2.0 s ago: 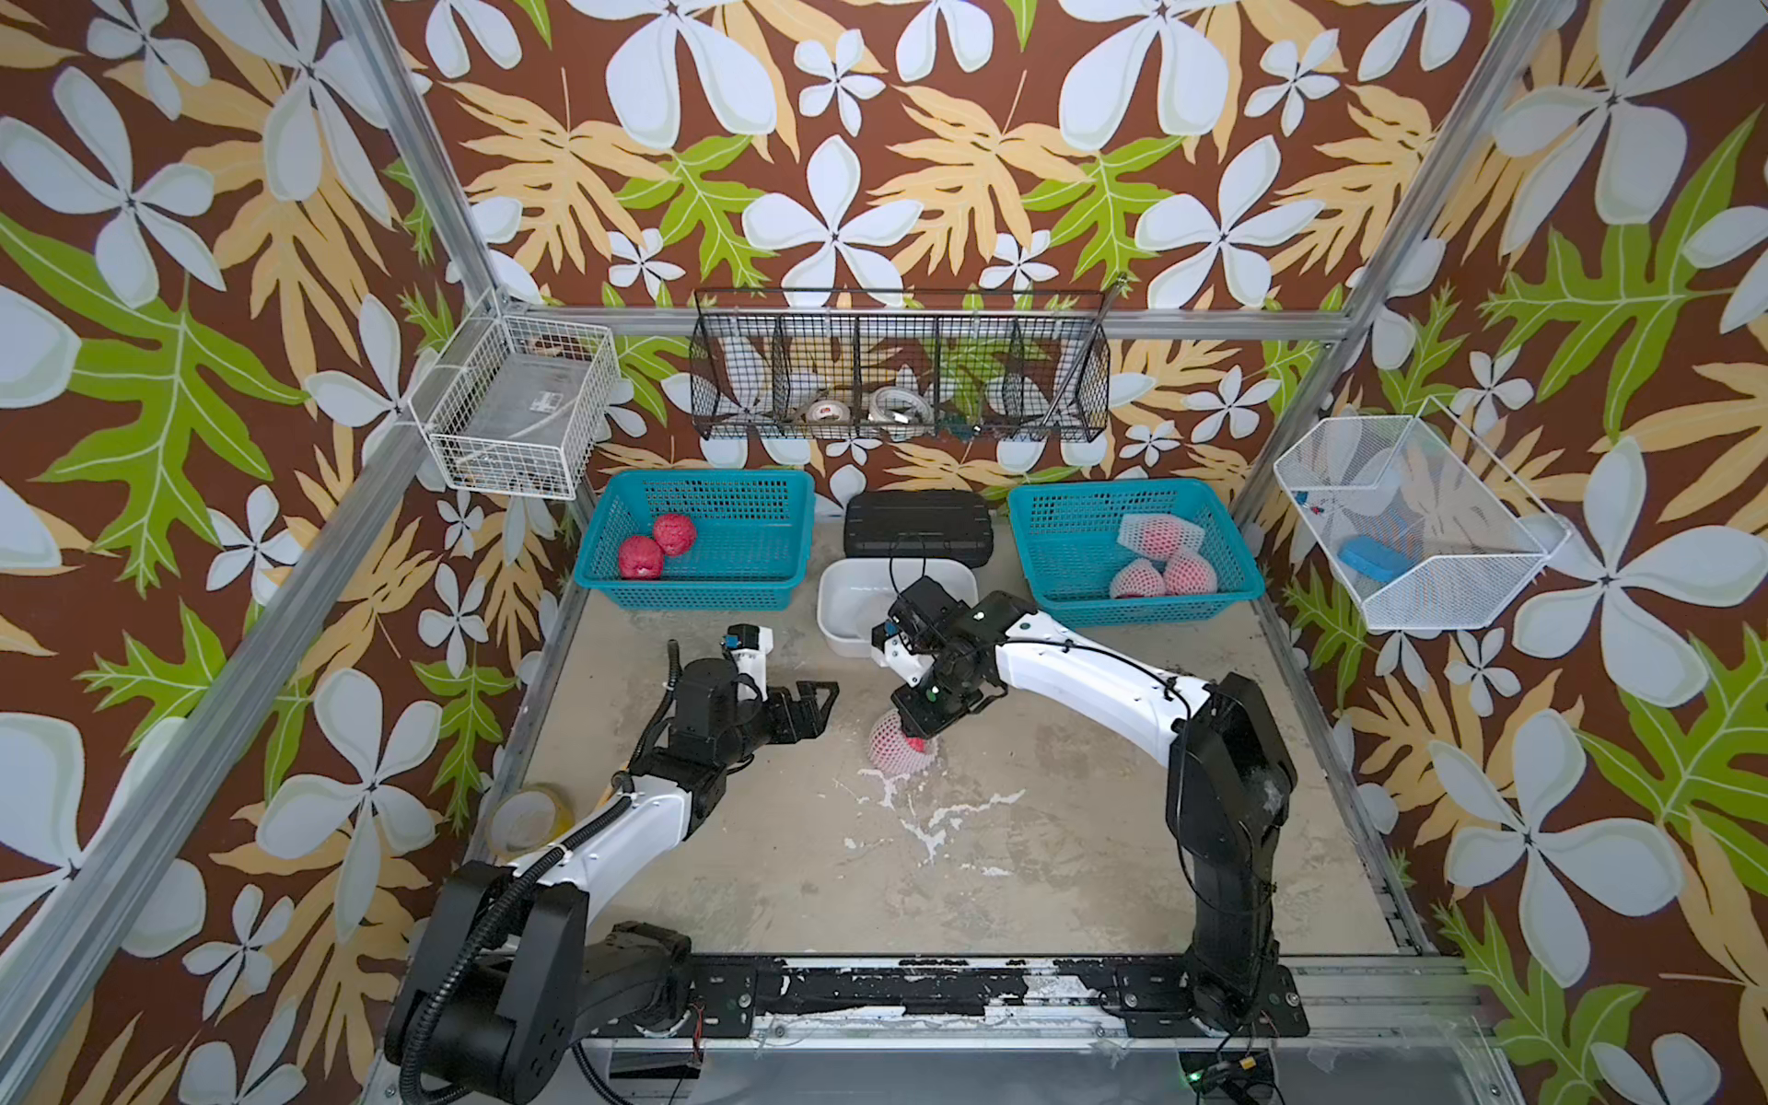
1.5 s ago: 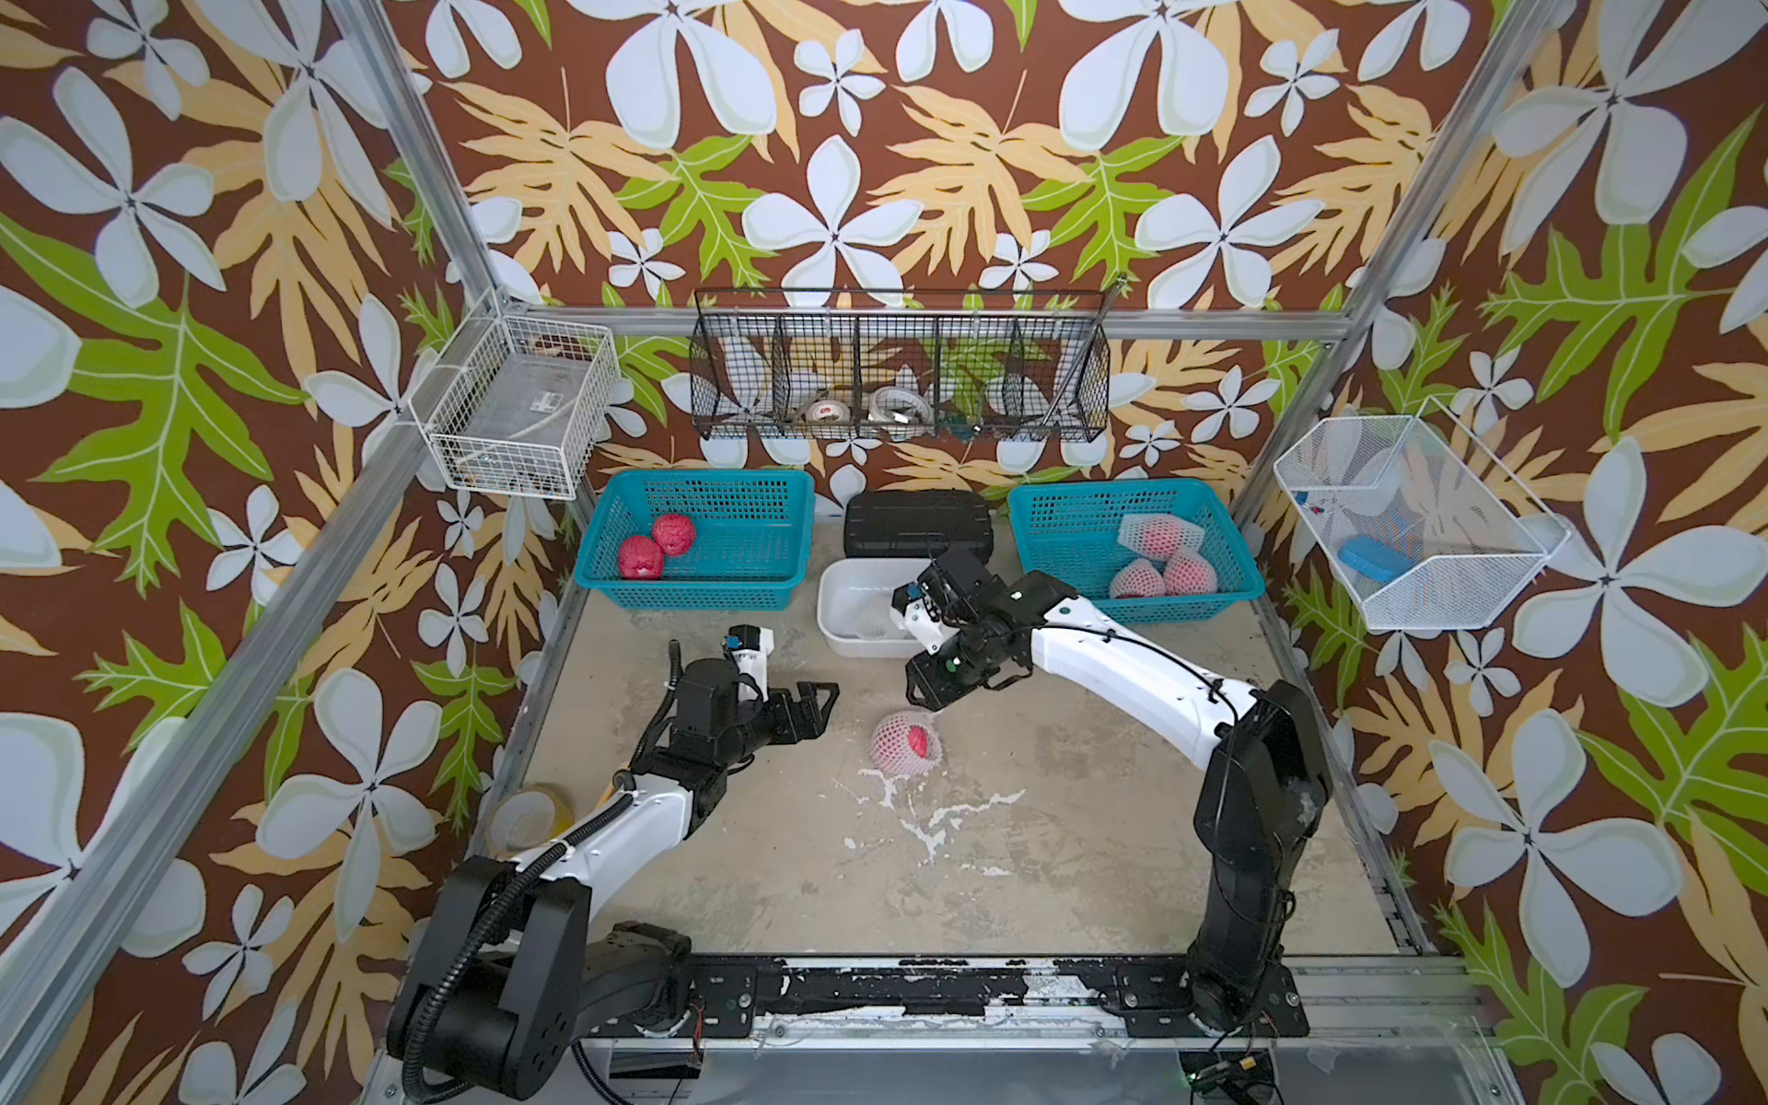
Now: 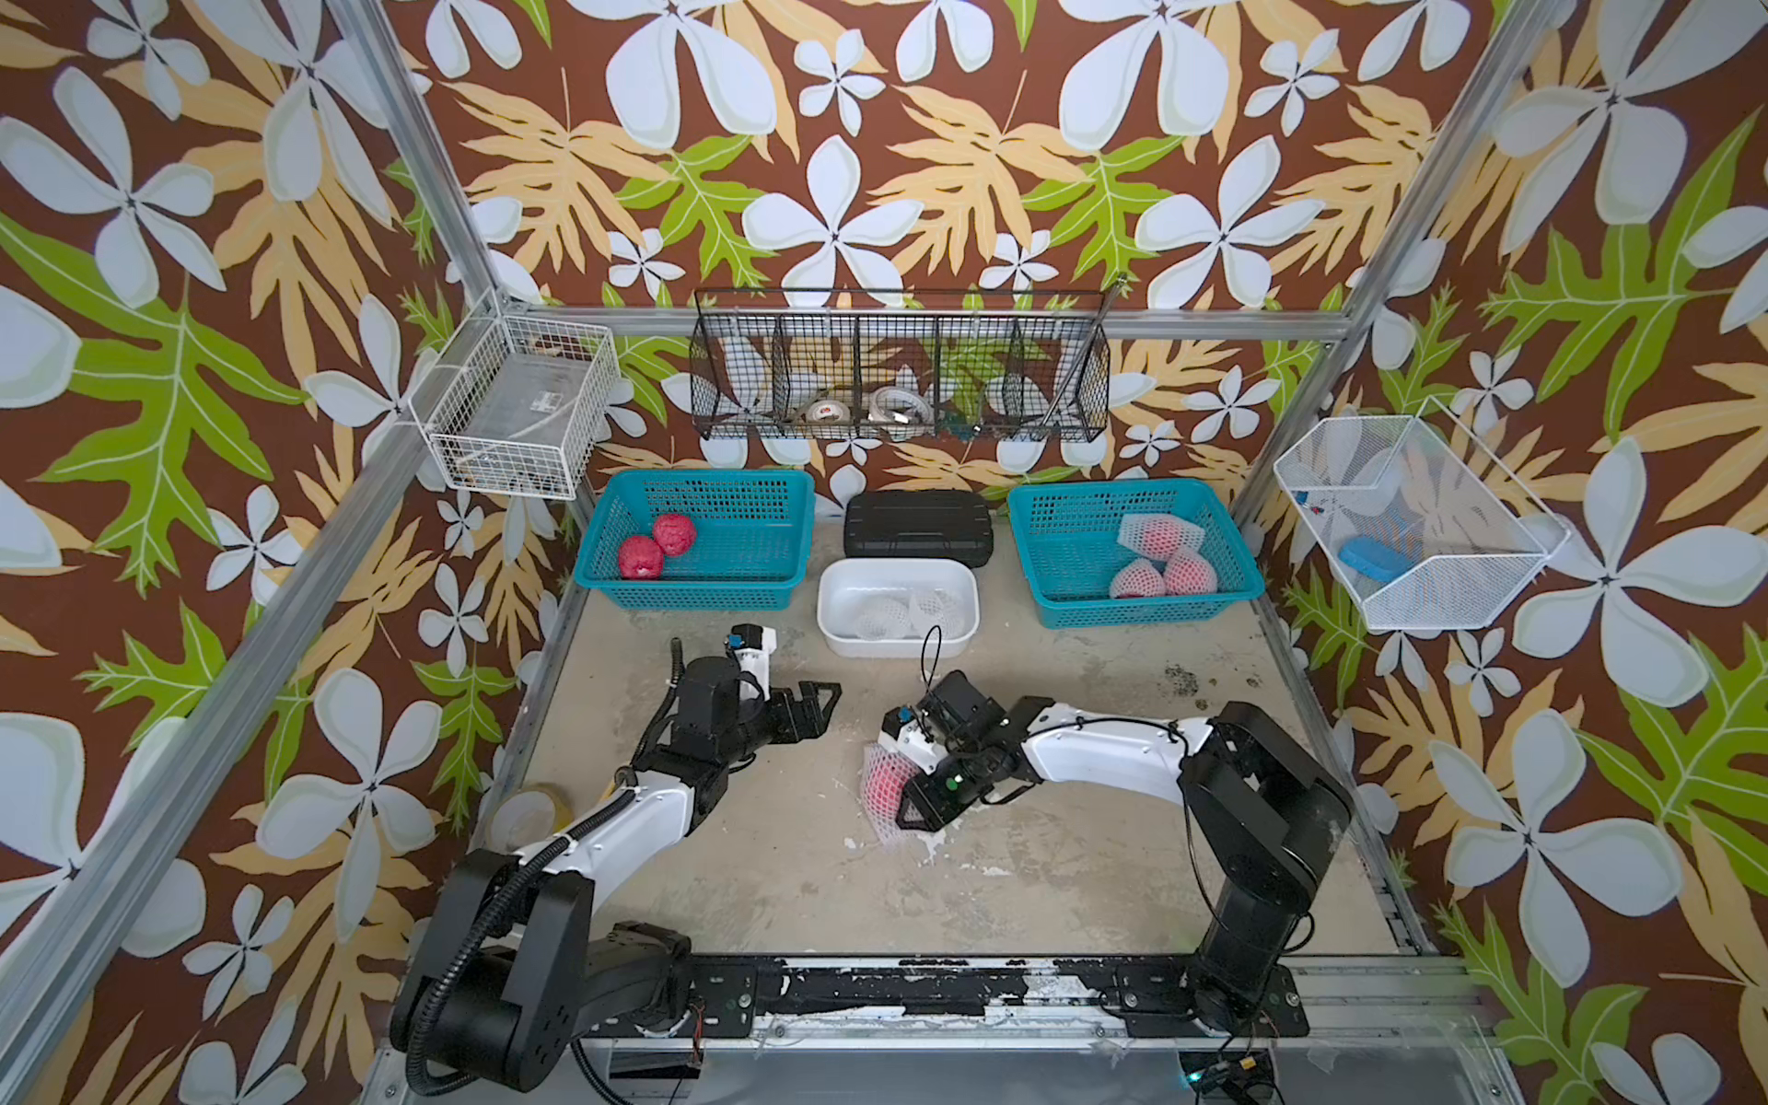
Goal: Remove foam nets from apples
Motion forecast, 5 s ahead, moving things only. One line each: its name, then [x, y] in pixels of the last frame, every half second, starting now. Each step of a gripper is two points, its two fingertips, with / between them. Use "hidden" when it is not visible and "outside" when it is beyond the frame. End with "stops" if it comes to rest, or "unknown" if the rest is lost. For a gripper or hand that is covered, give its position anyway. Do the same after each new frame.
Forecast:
red apple: [889, 787] [853, 778] [831, 790] [813, 806] [796, 823] [796, 823] [796, 823] [796, 823] [796, 823] [797, 821] [809, 788]
white foam net: [889, 793] [855, 784] [833, 792] [814, 805] [796, 818] [796, 818] [798, 809] [796, 815] [796, 818] [797, 817] [809, 783]
robot's left gripper: [792, 693]/[840, 689] [791, 692]/[839, 688] [786, 689]/[836, 685] [769, 717]/[816, 702] [789, 796]/[839, 777] [766, 797]/[821, 773] [767, 874]/[828, 851] [760, 779]/[830, 757] [778, 772]/[848, 771] [795, 768]/[833, 771] [813, 754]/[819, 754]
robot's right gripper: [899, 824]/[916, 811] [895, 756]/[901, 752] [876, 795]/[917, 763] [908, 753]/[958, 718] [915, 744]/[963, 708] stops

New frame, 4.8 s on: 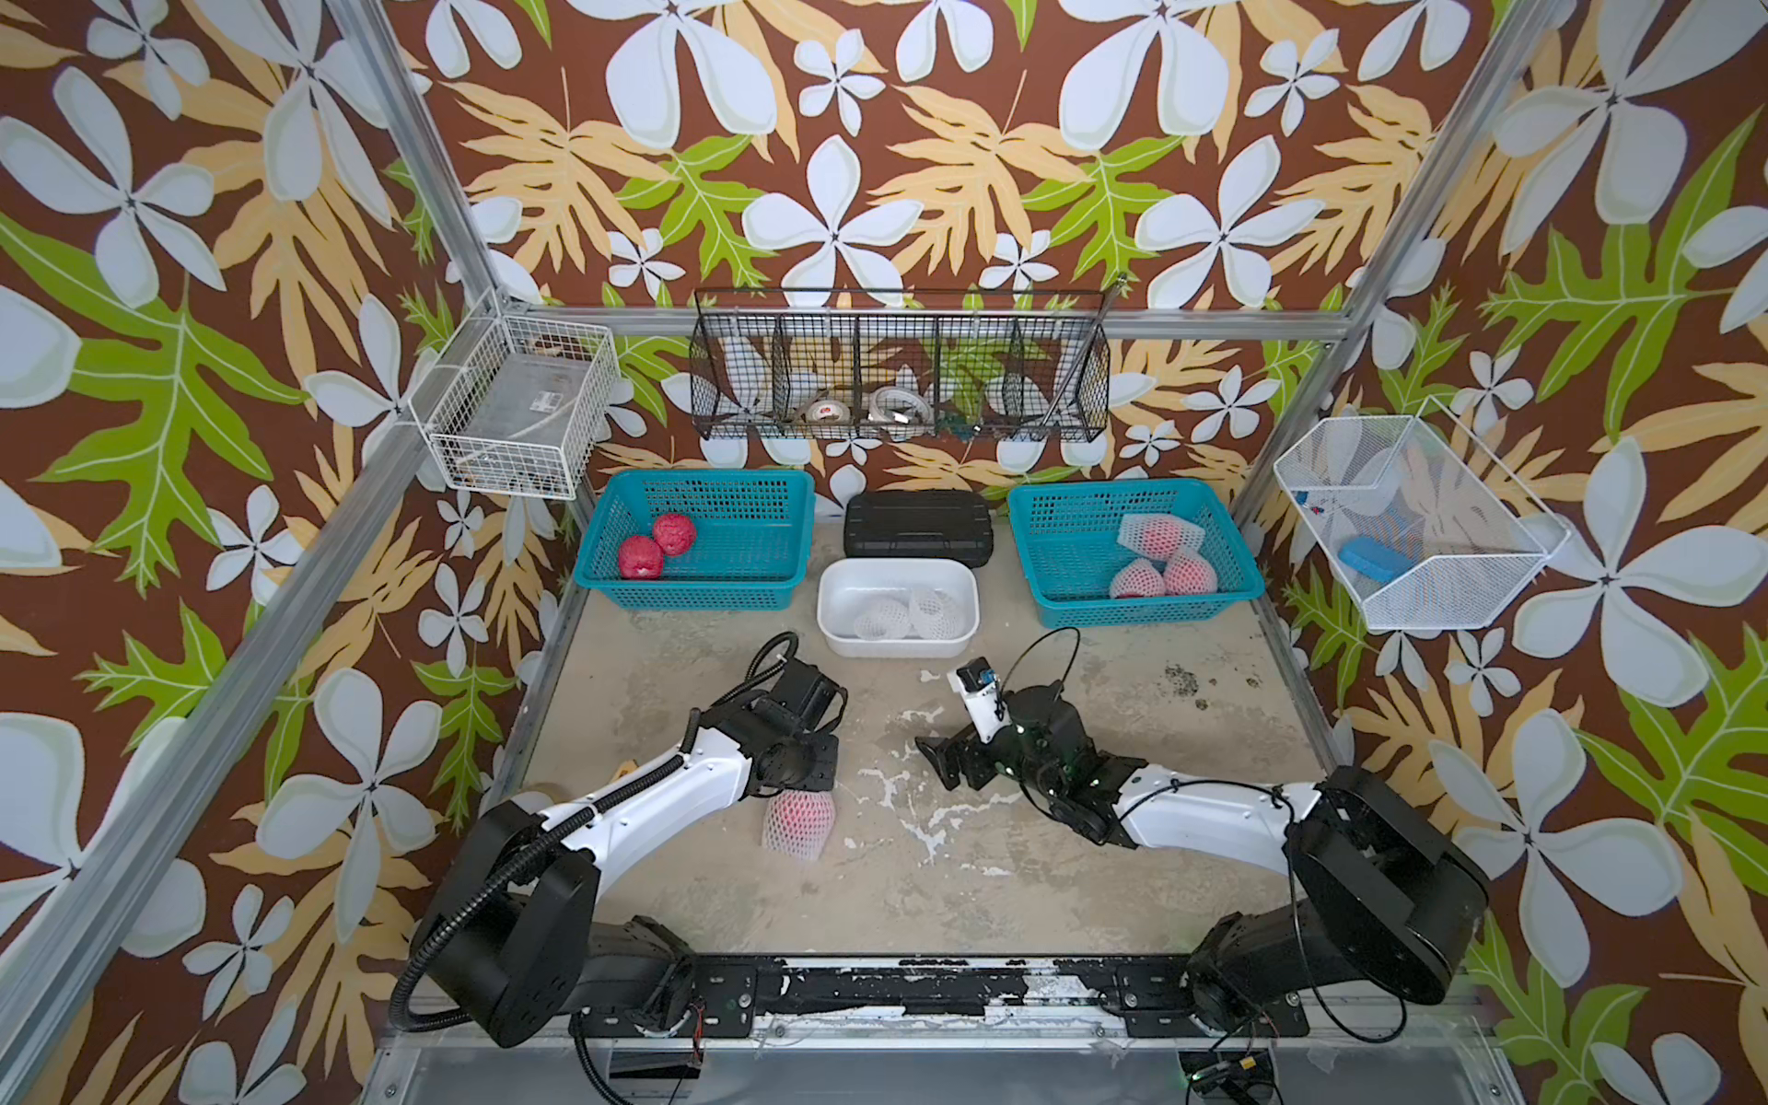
red apple: [798, 818] [826, 743] [884, 738] [888, 747] stops
white foam net: [798, 815] [826, 735] [884, 724] [895, 715] [905, 707] [897, 651] [883, 573] [895, 572] hidden hidden hidden
robot's left gripper: [805, 766]/[823, 768] [838, 687]/[842, 687] [884, 682]/[888, 684] [901, 672]/[905, 674] [915, 679]/[918, 681] [910, 631]/[913, 633] [885, 525]/[889, 527] [908, 540]/[911, 542] [910, 491]/[947, 521] [915, 522]/[954, 562] [932, 534]/[969, 586]
robot's right gripper: [918, 742]/[965, 706] [921, 737]/[970, 702] [933, 736]/[983, 703] [942, 730]/[993, 701] [948, 726]/[999, 699] [946, 725]/[997, 699] [953, 722]/[1007, 697] stops

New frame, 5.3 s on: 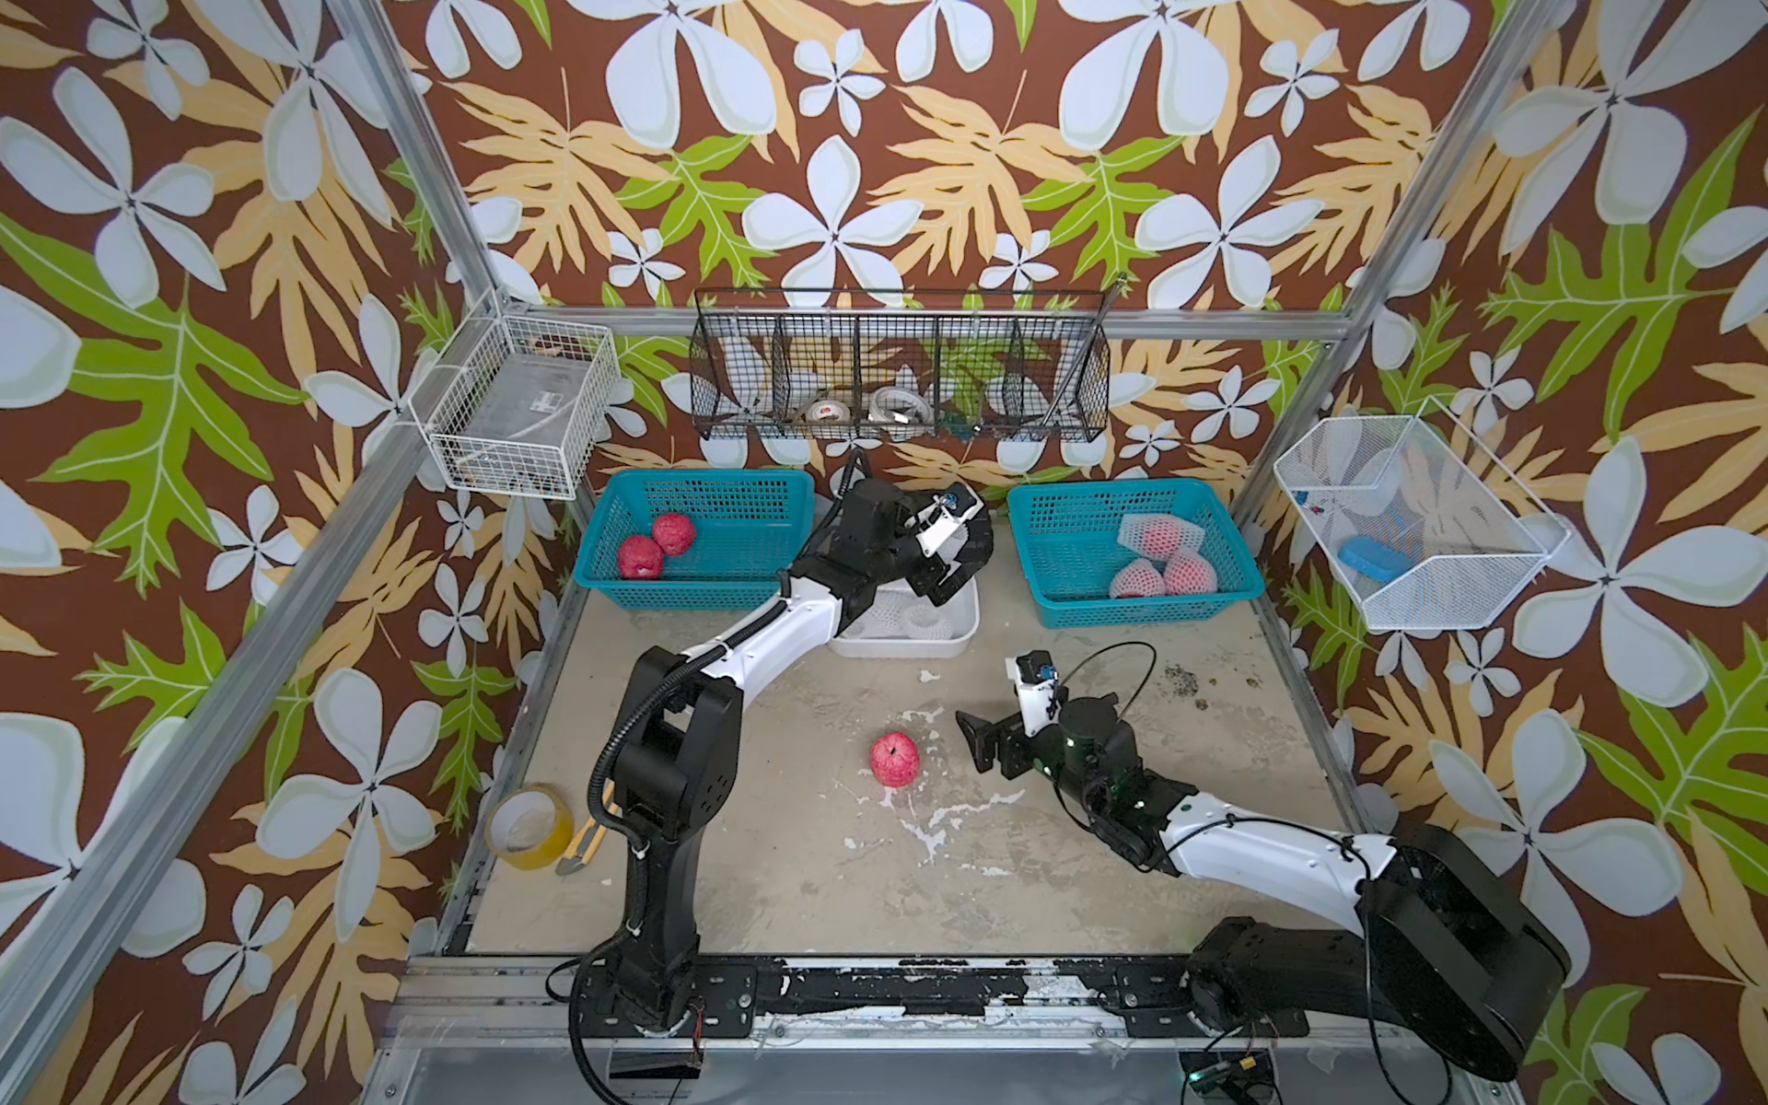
white foam net: [898, 594] [902, 596] [899, 594] [915, 576] [912, 566] [925, 579] [925, 583] [939, 578] [949, 571] stops
robot's left gripper: [941, 510]/[981, 565] [941, 561]/[972, 608] [949, 534]/[983, 582] [942, 529]/[969, 567] [915, 527]/[950, 573] [927, 556]/[952, 606] [928, 557]/[952, 608] [895, 514]/[928, 565] [894, 607]/[951, 645] [869, 717]/[929, 744] [868, 753]/[925, 778]
robot's right gripper: [958, 715]/[1014, 689] [957, 716]/[1013, 690] [958, 714]/[1015, 689] [959, 712]/[1015, 686] [973, 624]/[999, 614] [960, 564]/[979, 566] [916, 570]/[936, 570] [923, 571]/[949, 571] [968, 584]/[1010, 580] [1008, 664]/[1056, 650] [1012, 669]/[1061, 654]

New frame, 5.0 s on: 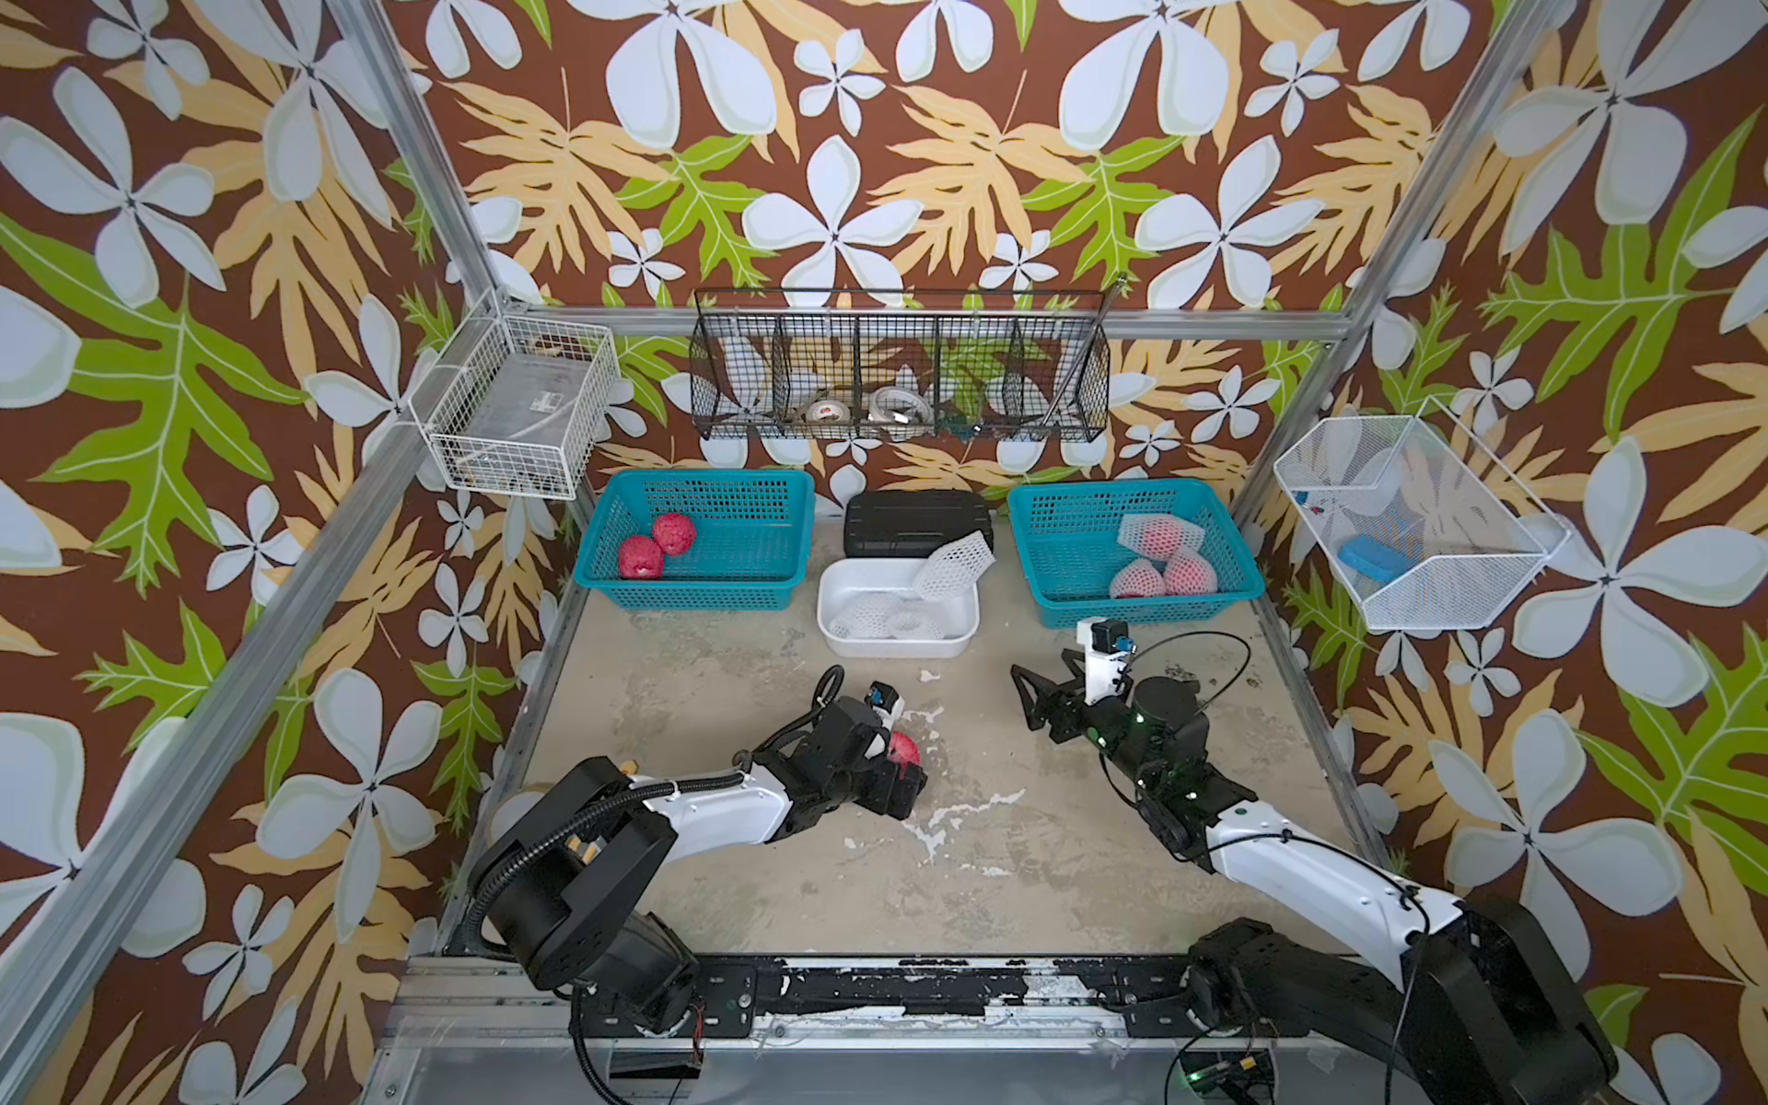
red apple: [895, 754] [899, 742] [891, 676] [796, 570] hidden [691, 564] [707, 576] hidden hidden [710, 577] [710, 577]
second red apple: [1138, 583] [1138, 583] [1138, 583] [1138, 583] [1138, 583] [1138, 583] [1136, 583] [1121, 580] [1109, 578] [1110, 544] [955, 668]
second white foam net: [1138, 580] [1138, 580] [1138, 580] [1138, 580] [1138, 580] [1138, 580] [1136, 580] [1121, 580] [1109, 578] [1110, 541] [953, 668]
robot's left gripper: [868, 756]/[923, 780] [883, 749]/[917, 764] [883, 717]/[918, 734] [755, 520]/[794, 522] [698, 528]/[734, 527] [676, 531]/[736, 528] [691, 504]/[757, 496] [743, 538]/[805, 528] [770, 533]/[830, 523] [881, 585]/[936, 603] [851, 697]/[906, 721]
robot's right gripper: [1013, 669]/[1062, 654] [1013, 670]/[1062, 656] [1013, 670]/[1063, 656] [1014, 649]/[1065, 636] [1101, 494]/[1156, 507] [1114, 518]/[1171, 527] [1113, 563]/[1172, 568] [1091, 581]/[1145, 585] [1083, 571]/[1121, 576] [1087, 511]/[1127, 516] [924, 684]/[957, 658]

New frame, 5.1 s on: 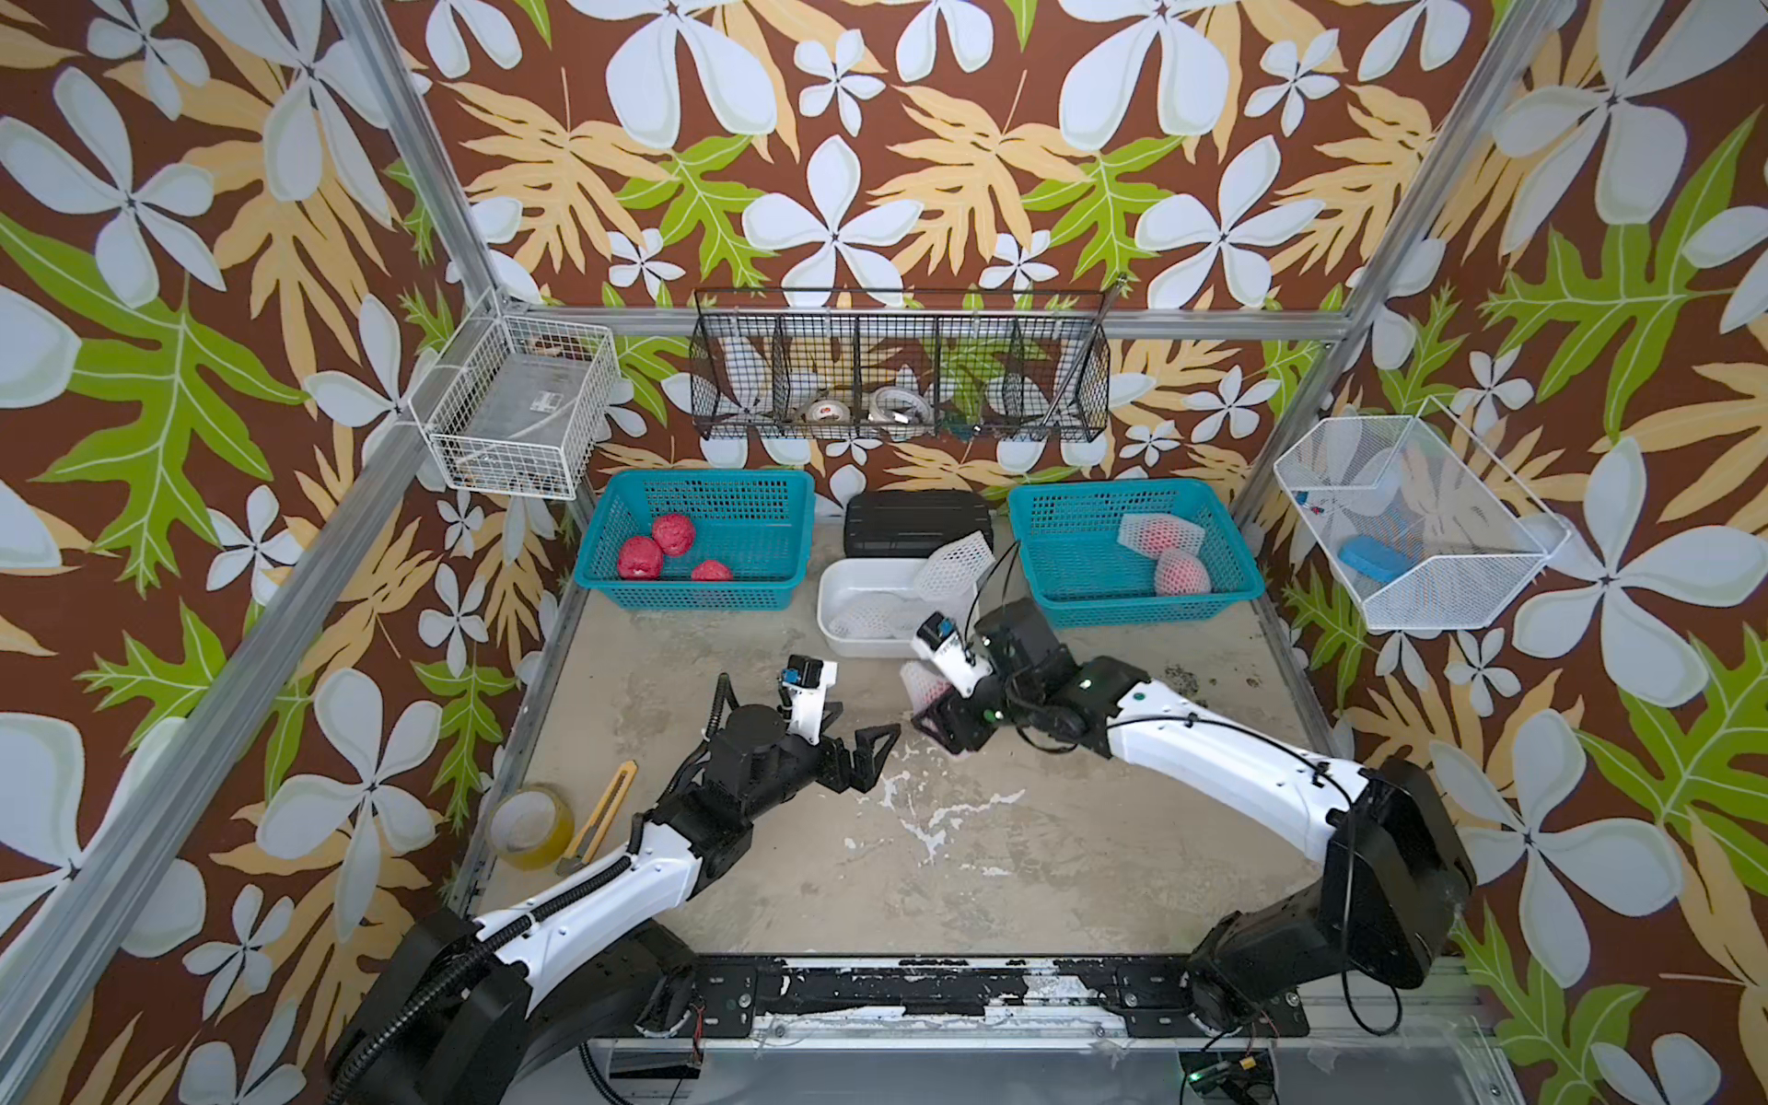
second red apple: [931, 688] [926, 727] [929, 742] [934, 751] [937, 754] [938, 754] [931, 746] [931, 750] [951, 788] [1018, 894] [1036, 983]
second white foam net: [928, 688] [924, 725] [928, 740] [934, 750] [934, 754] [936, 754] [927, 743] [916, 729] [912, 727] [916, 710] [927, 668]
robot's left gripper: [842, 707]/[897, 729] [811, 725]/[871, 739] [809, 726]/[870, 740] [798, 722]/[861, 735] [783, 732]/[846, 739] [783, 734]/[846, 742] [781, 730]/[845, 738] [782, 722]/[846, 730] [783, 724]/[847, 732] [785, 726]/[849, 734] [801, 706]/[864, 716]
robot's right gripper: [916, 723]/[947, 692] [911, 767]/[939, 734] [906, 765]/[943, 723] [877, 706]/[924, 662] [870, 740]/[912, 696] [895, 747]/[924, 713] [892, 723]/[898, 717] [891, 709]/[893, 707] [897, 693]/[899, 691] [901, 675]/[903, 673] [912, 620]/[914, 619]

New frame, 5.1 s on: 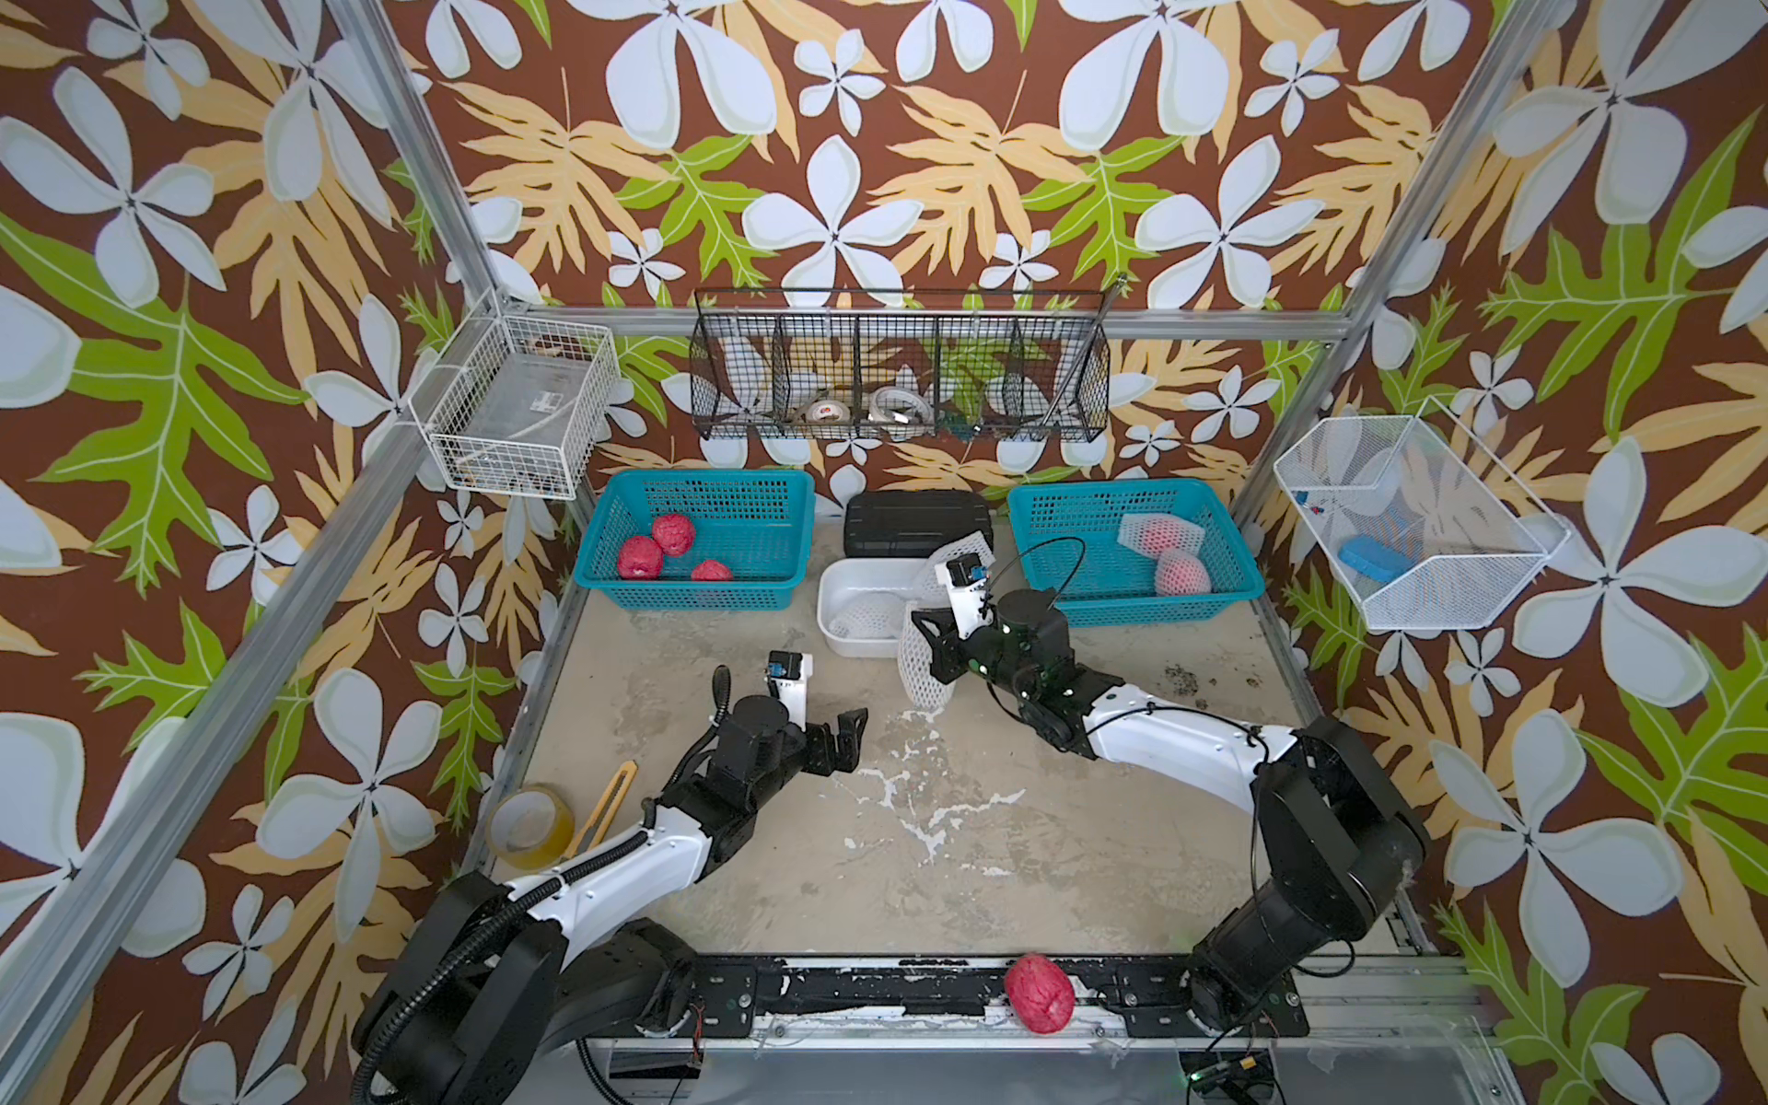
second red apple: [1039, 994] [1051, 974] [1070, 975] [1062, 987] [1057, 978] [1046, 937] [937, 782] [773, 584] [715, 526] [722, 525] [729, 522]
second white foam net: [928, 663] [909, 579] [873, 547] stops
robot's left gripper: [802, 703]/[864, 713] [876, 703]/[931, 749] [1017, 855]/[1028, 947] [1105, 952]/[1080, 1047] [1089, 955]/[1066, 1045] [1082, 929]/[1073, 979] [938, 677]/[958, 719] [754, 521]/[791, 536] [695, 509]/[731, 517] [685, 513]/[739, 528] [659, 489]/[726, 499]
robot's right gripper: [914, 615]/[916, 614] [919, 514]/[923, 513] [905, 495]/[957, 478] [991, 525]/[1044, 517] [993, 538]/[1042, 529] [992, 543]/[1040, 536] [1061, 528]/[1117, 531] [1051, 553]/[1106, 562] [978, 556]/[1023, 553] [912, 557]/[956, 550] [862, 546]/[911, 546]

